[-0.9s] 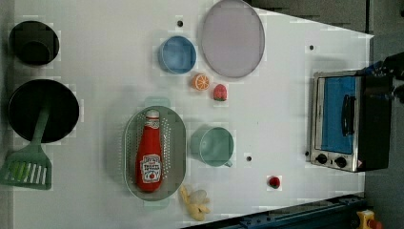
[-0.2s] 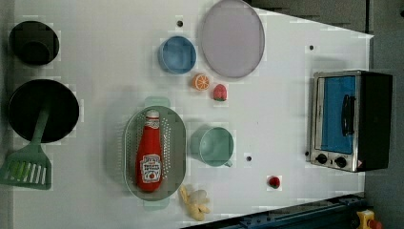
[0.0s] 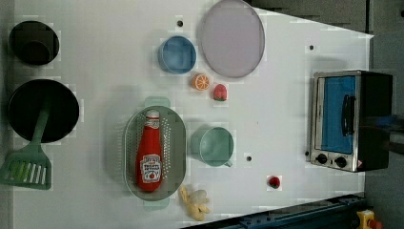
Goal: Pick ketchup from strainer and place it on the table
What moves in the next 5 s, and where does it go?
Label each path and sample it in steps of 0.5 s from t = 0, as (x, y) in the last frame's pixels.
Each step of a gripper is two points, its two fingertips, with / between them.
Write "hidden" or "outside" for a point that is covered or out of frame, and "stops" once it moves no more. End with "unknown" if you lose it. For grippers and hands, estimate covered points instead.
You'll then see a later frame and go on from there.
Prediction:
red ketchup bottle: (150, 155) (150, 155) (150, 155) (150, 155) (150, 155) (153, 154) (164, 153) (202, 142) (258, 106) (313, 100) (308, 116)
black robot gripper: (361, 126)/(376, 123) (232, 149)/(240, 147) (169, 156)/(174, 158) (152, 156)/(165, 157) (138, 156)/(158, 157) (139, 157)/(160, 157) (150, 155)/(168, 156) (187, 145)/(203, 147) (244, 108)/(260, 112) (301, 100)/(318, 105) (296, 115)/(313, 120)

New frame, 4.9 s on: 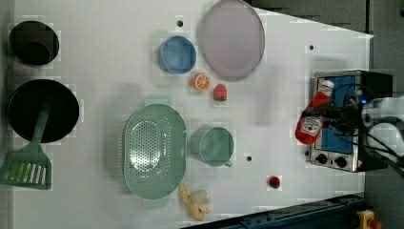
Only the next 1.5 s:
red ketchup bottle: (314, 114) (288, 119) (264, 124) (264, 124)
black robot gripper: (302, 114)/(319, 118) (276, 118)/(294, 125) (256, 121)/(276, 130) (297, 106)/(318, 120)

